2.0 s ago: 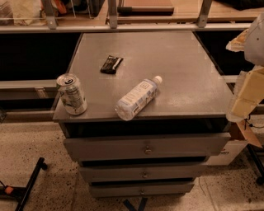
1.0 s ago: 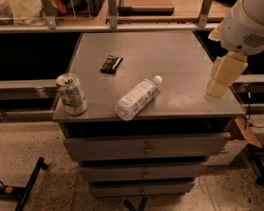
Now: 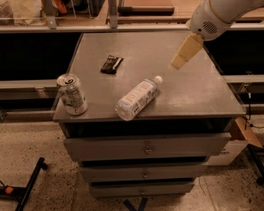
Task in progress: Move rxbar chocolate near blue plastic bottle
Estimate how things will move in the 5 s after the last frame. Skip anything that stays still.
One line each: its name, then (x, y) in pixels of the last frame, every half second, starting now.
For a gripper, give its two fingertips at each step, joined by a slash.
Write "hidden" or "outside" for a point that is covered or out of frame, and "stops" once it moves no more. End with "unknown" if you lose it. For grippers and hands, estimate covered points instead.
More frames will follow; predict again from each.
robot gripper: (174, 68)/(186, 24) (160, 67)/(177, 26) (152, 64)/(171, 26) (141, 60)/(161, 26) (130, 55)/(151, 22) (122, 57)/(143, 24) (117, 60)/(137, 28) (117, 65)/(133, 32) (116, 69)/(129, 37) (115, 72)/(125, 39) (113, 74)/(122, 42)

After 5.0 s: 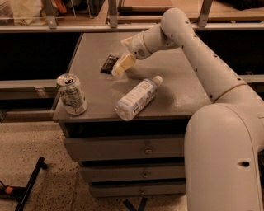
black rxbar chocolate bar: (112, 65) (112, 65) (112, 65) (112, 65) (112, 65) (111, 65) (111, 67) (112, 66) (112, 66) (117, 56) (122, 47)
robot gripper: (113, 74)/(122, 42) (110, 76)/(118, 44) (107, 76)/(116, 47) (105, 76)/(114, 49) (104, 76)/(113, 51) (103, 76)/(111, 53) (103, 73)/(108, 57) (103, 72)/(108, 59) (104, 72)/(108, 59) (108, 62)/(112, 48) (113, 53)/(117, 38)

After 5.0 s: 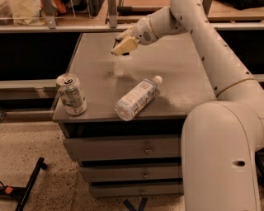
black rxbar chocolate bar: (122, 47) (131, 45) (139, 46) (146, 50) (154, 51) (163, 52) (171, 54) (179, 57) (184, 61) (187, 66) (185, 72)
robot gripper: (113, 53)/(117, 38) (122, 51)/(126, 35) (131, 53)/(134, 36) (138, 57)/(141, 40) (145, 58)/(149, 41) (154, 58)/(158, 42) (163, 61)/(166, 44) (170, 63)/(175, 46) (175, 67)/(179, 50) (177, 73)/(182, 55) (176, 79)/(179, 60)

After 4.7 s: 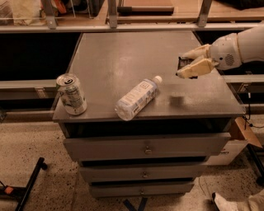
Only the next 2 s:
black rxbar chocolate bar: (188, 68) (184, 74) (182, 78) (180, 85) (178, 96)
robot gripper: (177, 75)/(182, 56) (175, 81)/(178, 62) (172, 86)/(175, 66) (173, 92)/(176, 66) (178, 101)/(181, 58)

